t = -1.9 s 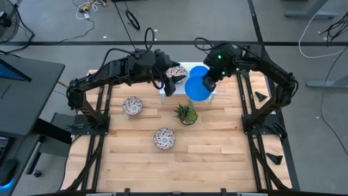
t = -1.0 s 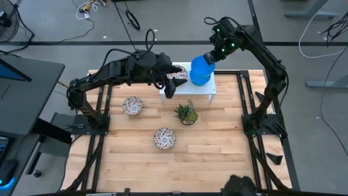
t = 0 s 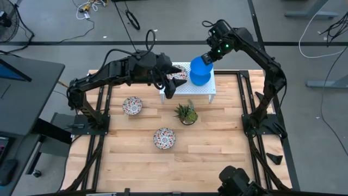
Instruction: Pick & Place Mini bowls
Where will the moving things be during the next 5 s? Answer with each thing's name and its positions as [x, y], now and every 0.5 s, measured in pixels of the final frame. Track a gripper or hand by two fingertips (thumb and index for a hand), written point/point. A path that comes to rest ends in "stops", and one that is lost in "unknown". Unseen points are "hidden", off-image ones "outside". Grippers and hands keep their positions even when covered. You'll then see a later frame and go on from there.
blue bowl: [201, 66] [201, 72] [198, 75] stops
robot's left gripper: [181, 70]/[186, 80] [180, 72]/[185, 81] [180, 72]/[185, 81] [180, 72]/[185, 81] [180, 72]/[185, 81] [180, 72]/[185, 82] [180, 73]/[185, 82] [181, 74]/[185, 84] [181, 76]/[185, 86] [170, 86]/[176, 93] [154, 101]/[162, 107]
robot's right gripper: [208, 61]/[208, 61] [207, 65]/[207, 65] [205, 68]/[205, 68] [204, 62]/[208, 59] [220, 64]/[224, 59] [226, 81]/[230, 78] [231, 83]/[236, 81] [229, 86]/[234, 83] stops

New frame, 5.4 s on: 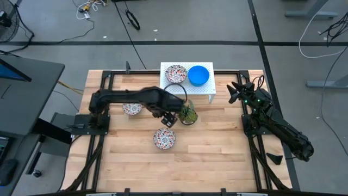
patterned mini bowl: [164, 138] [164, 138] [164, 138] [164, 139] [165, 139] [166, 141] [166, 138] [158, 135] [159, 123] [163, 110] [167, 94]
robot's left gripper: [157, 112]/[165, 119] [153, 119]/[162, 125] [153, 127]/[161, 133] [154, 131]/[162, 136] [155, 133]/[160, 136] [158, 136]/[158, 136] [159, 132]/[159, 132] [155, 128]/[155, 129] [147, 117]/[147, 117] [152, 107]/[153, 108] [160, 92]/[160, 92]

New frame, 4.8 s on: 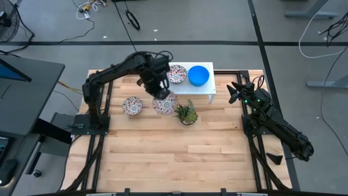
patterned mini bowl: [165, 102] [171, 81] [174, 71] stops
human hand: outside outside [130, 195]/[126, 191] [133, 193]/[136, 187] [133, 191]/[141, 185] [130, 191]/[138, 185] [125, 192]/[132, 186] [124, 194]/[130, 189] [129, 193]/[135, 188] [125, 194]/[131, 189] outside
robot's left gripper: [158, 98]/[158, 99] [162, 83]/[162, 83] [164, 71]/[164, 71] [168, 76]/[168, 76] [166, 75]/[168, 74] [166, 72]/[169, 71] [164, 70]/[166, 70] [167, 68]/[169, 67] [167, 69]/[169, 69] [168, 69]/[170, 69] [159, 76]/[162, 77]

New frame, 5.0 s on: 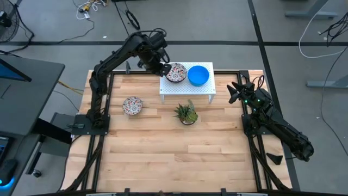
patterned mini bowl: [132, 106] [132, 106] [132, 106] [132, 106] [132, 106] [132, 106] [132, 106] [132, 106] [131, 105] [128, 102] [125, 97]
robot's left gripper: [159, 76]/[162, 77] [154, 83]/[159, 87] [139, 96]/[144, 100] [131, 99]/[136, 103] [136, 97]/[140, 102] [134, 106]/[138, 111] [136, 111]/[140, 115] [133, 112]/[137, 116] [135, 113]/[135, 114] [133, 110]/[133, 110] [130, 106]/[130, 106]

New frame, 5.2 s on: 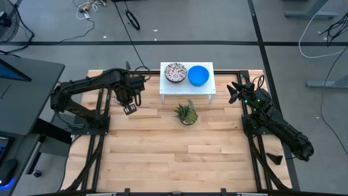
patterned mini bowl: [123, 96] hidden hidden hidden [142, 68] [160, 67] [172, 66] [176, 67] [176, 70] stops
robot's left gripper: [127, 103]/[127, 103] [130, 93]/[130, 94] [129, 84]/[129, 84] [130, 81]/[130, 81] [140, 77]/[140, 77] [155, 74]/[155, 75] [166, 72]/[166, 72] [170, 76]/[170, 77] [171, 77]/[170, 78] [170, 74]/[168, 77] [169, 75]/[168, 78]

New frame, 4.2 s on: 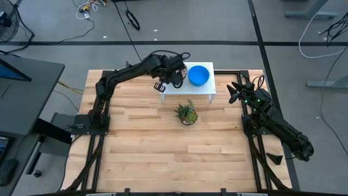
robot's left gripper: [170, 75]/[169, 77] [169, 74]/[168, 78] [169, 73]/[167, 79] [169, 71]/[169, 83] [174, 65]/[177, 76] [154, 74]/[158, 84] [136, 86]/[139, 97] [129, 93]/[131, 106] [131, 95]/[133, 107] [134, 98]/[136, 109] [135, 100]/[136, 111]

